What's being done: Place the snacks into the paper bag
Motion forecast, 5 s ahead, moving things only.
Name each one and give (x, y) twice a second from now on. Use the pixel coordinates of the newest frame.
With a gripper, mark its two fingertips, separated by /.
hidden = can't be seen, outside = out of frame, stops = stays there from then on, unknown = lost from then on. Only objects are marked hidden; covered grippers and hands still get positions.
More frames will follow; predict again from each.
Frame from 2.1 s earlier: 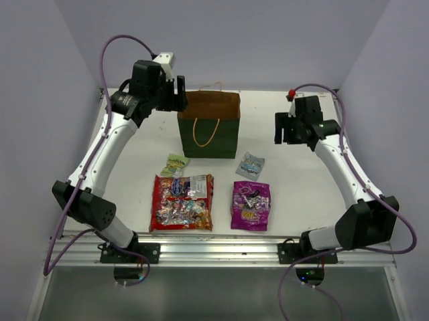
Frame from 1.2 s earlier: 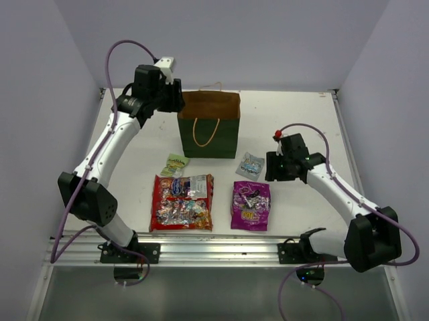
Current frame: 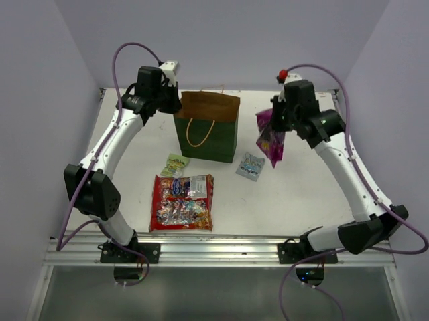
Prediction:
purple snack bag: (271, 135) (255, 81) (233, 88) (210, 96) (204, 102) hidden hidden hidden hidden hidden hidden
large red candy bag: (182, 203) (182, 203) (182, 203) (182, 203) (182, 203) (182, 203) (181, 202) (183, 201) (201, 182) (208, 125) (213, 119)
robot's left gripper: (181, 106)/(181, 106) (181, 106)/(181, 106) (181, 106)/(181, 106) (182, 106)/(182, 106) (182, 106)/(182, 106) (183, 106)/(183, 106) (184, 106)/(184, 106) (185, 106)/(185, 106) (184, 106)/(184, 106) (180, 109)/(180, 109) (182, 114)/(182, 114)
robot's right gripper: (271, 123)/(271, 123) (261, 63)/(261, 63) (222, 51)/(222, 51) (206, 83)/(206, 83) (197, 83)/(216, 74) (187, 155)/(202, 141) (197, 206)/(212, 195) (195, 203)/(195, 203) (201, 165)/(201, 165) (222, 113)/(222, 113) (227, 100)/(227, 100)

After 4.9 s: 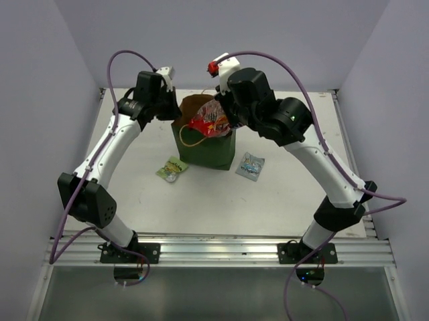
large red candy bag: (214, 119) (209, 117) (208, 123) (210, 134) stops
small grey-blue snack packet: (250, 166) (250, 166) (250, 166) (250, 166) (250, 166) (251, 165) (255, 162) (249, 119) (209, 105) (195, 131) hidden
robot's right gripper: (227, 103)/(227, 103) (217, 100)/(217, 100) (210, 108)/(213, 106) (193, 86)/(219, 76) (249, 140)/(272, 137) (244, 156)/(263, 156) (253, 159)/(253, 159) (257, 89)/(257, 89) (209, 91)/(209, 91) (198, 110)/(217, 103) (163, 178)/(173, 159)

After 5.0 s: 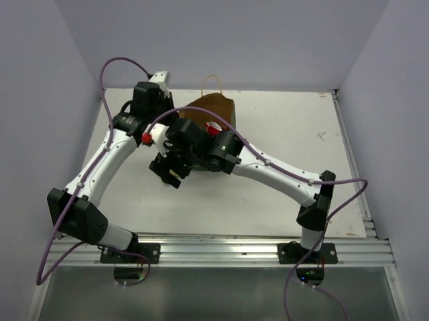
green paper bag: (208, 134) (207, 133) (207, 133) (208, 132) (208, 132) (208, 133) (208, 134) (208, 134) (208, 134) (209, 134) (215, 140)
large red candy bag: (209, 134) (207, 135) (208, 135) (209, 134) (210, 134) hidden (209, 135) (209, 135) (210, 134) (210, 134) (215, 140)
small grey-blue snack packet: hidden (191, 132) (191, 132) (191, 132) (192, 131) hidden (192, 133) (192, 133) (192, 134) (192, 134) (198, 142)
small green snack packet: (170, 171) (170, 171) (170, 172) (170, 172) (170, 173) (175, 166) (191, 123) (203, 123) (196, 129) (196, 129) (199, 138)
robot's left gripper: (178, 115)/(178, 115) (182, 115)/(182, 115) (182, 115)/(182, 115) (181, 115)/(181, 115) (181, 115)/(181, 115) (181, 115)/(181, 115) (181, 114)/(181, 114) (181, 115)/(181, 115) (181, 115)/(181, 115) (181, 115)/(181, 115) (183, 126)/(183, 126)
robot's right gripper: (163, 181)/(173, 162) (175, 214)/(181, 198) (161, 187)/(170, 170) (160, 171)/(173, 158) (168, 172)/(169, 171) (178, 182)/(178, 182) (194, 113)/(194, 112) (203, 114)/(215, 107) (219, 99)/(235, 94) (234, 127)/(237, 126) (238, 124)/(238, 124)

